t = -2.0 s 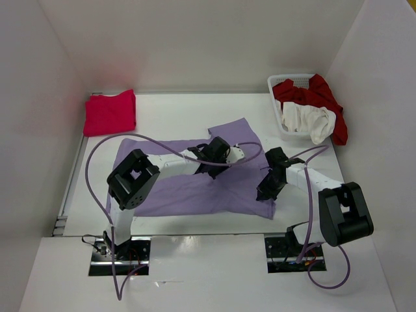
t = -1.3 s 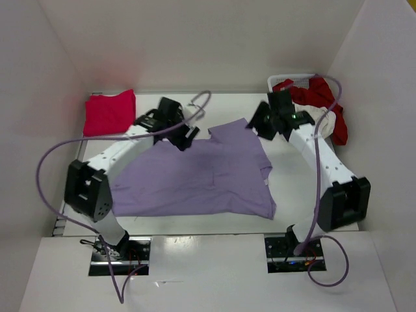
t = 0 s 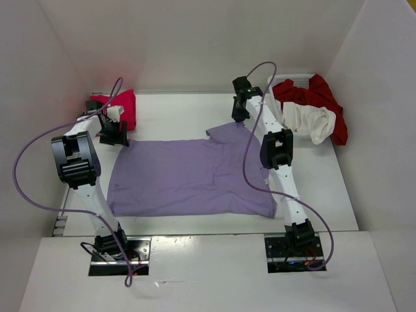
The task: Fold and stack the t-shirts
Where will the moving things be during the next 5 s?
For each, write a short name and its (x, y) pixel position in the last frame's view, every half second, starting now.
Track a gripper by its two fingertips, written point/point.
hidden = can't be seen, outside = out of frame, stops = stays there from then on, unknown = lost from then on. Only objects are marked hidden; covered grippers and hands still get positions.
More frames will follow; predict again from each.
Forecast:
purple t-shirt: (194, 174) (193, 175) (192, 177) (190, 181) (190, 186) (190, 186) (190, 187) stops
robot's left gripper: (116, 144)/(128, 145) (129, 141)/(129, 141) (125, 146)/(125, 146) (119, 161)/(119, 161) (111, 156)/(111, 156) (112, 153)/(112, 153) (113, 158)/(113, 158) (114, 169)/(114, 169) (115, 170)/(115, 170) (109, 179)/(114, 183) (120, 156)/(127, 161)
robot's right gripper: (237, 122)/(237, 122) (236, 124)/(236, 124) (238, 148)/(238, 148) (243, 165)/(243, 165) (254, 168)/(254, 168) (255, 171)/(255, 171) (256, 175)/(256, 175) (257, 184)/(257, 184) (260, 186)/(260, 186) (252, 178)/(259, 180) (230, 166)/(238, 167)

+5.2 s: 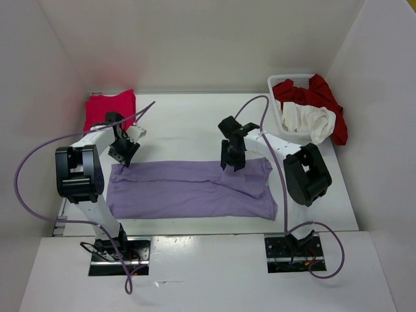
robot's left gripper: (121, 161)/(128, 166) (120, 165)/(121, 166) (117, 164)/(117, 164) (110, 171)/(110, 171) (117, 173)/(117, 173) (118, 175)/(118, 174) (115, 169)/(115, 169) (118, 163)/(124, 163) (124, 160)/(133, 163) (121, 163)/(129, 165) (120, 165)/(128, 167)
robot's right gripper: (224, 169)/(234, 170) (223, 172)/(231, 172) (229, 174)/(230, 174) (229, 175)/(230, 175) (248, 156)/(263, 160) (257, 164)/(271, 168) (268, 166)/(268, 166) (269, 165)/(269, 165) (262, 160)/(274, 164) (235, 167)/(250, 169) (235, 172)/(238, 172)

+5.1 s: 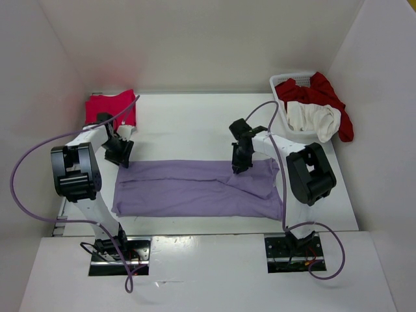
robot's left gripper: (120, 165)/(128, 167) (118, 163)/(126, 166) (117, 162)/(125, 165) (115, 160)/(124, 163) (114, 160)/(123, 163) (114, 160)/(123, 163) (105, 144)/(116, 149) (195, 158)/(199, 170) (226, 188)/(227, 204) (227, 198)/(227, 205) (221, 204)/(221, 210)
robot's right gripper: (235, 172)/(237, 172) (231, 175)/(231, 175) (222, 198)/(226, 198) (242, 177)/(242, 177) (243, 189)/(243, 189) (235, 215)/(235, 215) (257, 183)/(257, 183) (259, 183)/(268, 186) (258, 190)/(263, 192) (262, 192)/(262, 192) (259, 208)/(262, 208)

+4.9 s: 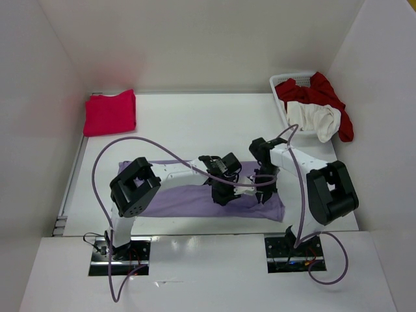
purple t-shirt: (198, 189) (198, 189) (198, 189) (198, 189) (198, 189) (198, 189) (197, 188) (187, 180) (175, 169) (184, 155) (184, 155)
robot's left gripper: (224, 202)/(224, 206) (218, 202)/(218, 211) (201, 172)/(204, 184) (119, 154)/(130, 158) (108, 156)/(120, 159) (122, 156)/(129, 158) (122, 158)/(122, 158) (110, 169)/(112, 170) (100, 171)/(107, 172) (108, 163)/(116, 164) (130, 184)/(136, 186)
robot's right gripper: (260, 204)/(261, 204) (259, 211)/(264, 211) (257, 183)/(260, 185) (264, 181)/(276, 202) (260, 192)/(272, 211) (266, 201)/(272, 216) (266, 210)/(266, 210) (261, 170)/(261, 170) (236, 130)/(236, 130) (223, 103)/(239, 108) (206, 97)/(230, 94)

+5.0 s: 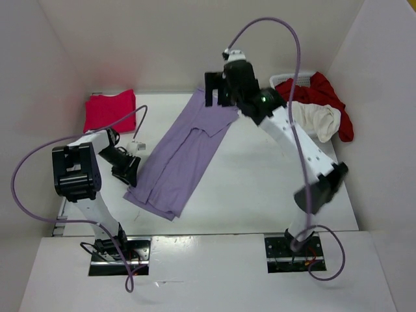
purple t-shirt: (184, 155) (184, 155) (185, 156) (188, 157) (192, 159) (203, 164) stops
robot's left gripper: (130, 184)/(136, 186) (131, 191)/(134, 193) (131, 197)/(133, 198) (132, 197)/(132, 197) (136, 192)/(144, 201) (148, 168)/(153, 188) (167, 190)/(158, 206) (168, 211)/(166, 212) (179, 216)/(171, 218) (181, 222)/(175, 224) (182, 223)/(182, 223)
robot's right gripper: (206, 97)/(230, 95) (179, 204)/(192, 201) (177, 215)/(190, 216) (170, 216)/(178, 218) (193, 222)/(193, 222) (224, 226)/(228, 227) (224, 223)/(234, 226) (227, 217)/(238, 221) (226, 219)/(237, 222) (223, 222)/(235, 226) (225, 227)/(225, 227)

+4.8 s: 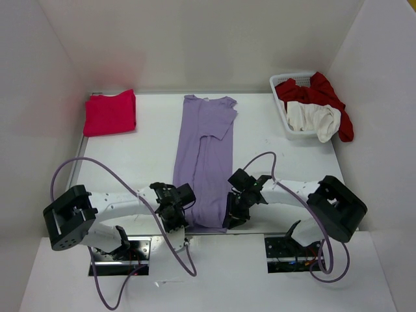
purple t-shirt: (204, 164) (205, 163) (205, 146) (205, 137) stops
robot's left gripper: (178, 223)/(177, 224) (185, 218)/(185, 218) (186, 165)/(186, 165) (188, 137)/(188, 137) (188, 130)/(188, 132) (184, 121)/(185, 128) (167, 119)/(170, 126) (165, 120)/(168, 130) (175, 131)/(175, 143) (183, 159)/(178, 175) (184, 161)/(181, 169)
robot's right gripper: (223, 225)/(228, 227) (224, 219)/(224, 219) (221, 174)/(221, 174) (225, 142)/(225, 142) (228, 139)/(228, 139) (236, 130)/(238, 131) (214, 149)/(214, 149) (221, 123)/(221, 123) (227, 134)/(233, 135) (228, 165)/(239, 169) (223, 166)/(232, 171)

